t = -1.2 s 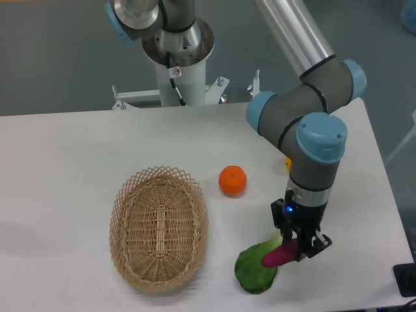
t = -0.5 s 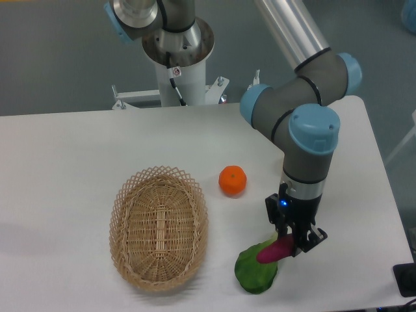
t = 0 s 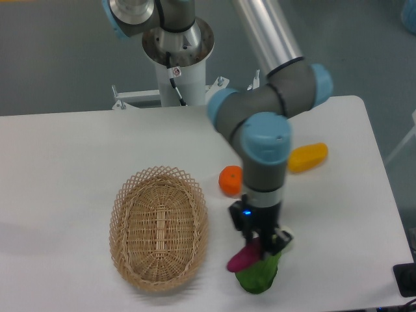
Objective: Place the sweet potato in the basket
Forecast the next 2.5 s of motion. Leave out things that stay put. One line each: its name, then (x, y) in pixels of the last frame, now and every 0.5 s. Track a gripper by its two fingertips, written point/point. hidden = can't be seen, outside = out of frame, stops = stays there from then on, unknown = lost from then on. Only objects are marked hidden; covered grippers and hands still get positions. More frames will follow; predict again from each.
purple sweet potato: (246, 256) (197, 231) (170, 219) (173, 225) (176, 231) (176, 233)
gripper: (264, 254)/(257, 249) (210, 224)/(205, 219) (184, 217)/(178, 211) (188, 226)/(168, 202) (212, 234)/(186, 212) (277, 230)/(249, 207)

